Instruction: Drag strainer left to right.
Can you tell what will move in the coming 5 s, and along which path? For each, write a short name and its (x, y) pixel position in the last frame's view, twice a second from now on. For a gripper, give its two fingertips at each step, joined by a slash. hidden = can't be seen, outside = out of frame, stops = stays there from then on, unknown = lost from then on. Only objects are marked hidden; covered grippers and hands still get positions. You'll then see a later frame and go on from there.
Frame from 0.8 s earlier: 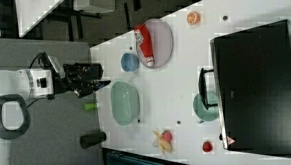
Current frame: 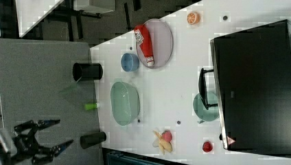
green oval strainer: (125, 103) (125, 103) (125, 103) (125, 103) (125, 103) (126, 103) (128, 103) (131, 103) (136, 102) (143, 99) (150, 97)
black robot gripper: (60, 121)/(73, 141) (86, 112)/(92, 129) (100, 103)/(104, 119) (109, 98)/(112, 114) (119, 96)/(121, 113) (128, 93)/(130, 112) (131, 92)/(133, 110) (134, 91)/(135, 109) (141, 89)/(142, 107) (150, 86)/(150, 105) (158, 83)/(158, 103)

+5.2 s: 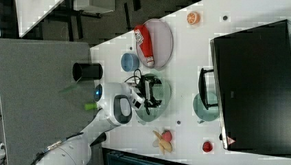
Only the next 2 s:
green oval strainer: (153, 97) (163, 97) (168, 98) (170, 98) (172, 98)
black robot gripper: (162, 83)/(162, 102) (173, 82)/(174, 101) (176, 83)/(178, 103) (177, 87)/(181, 106) (177, 88)/(182, 107)

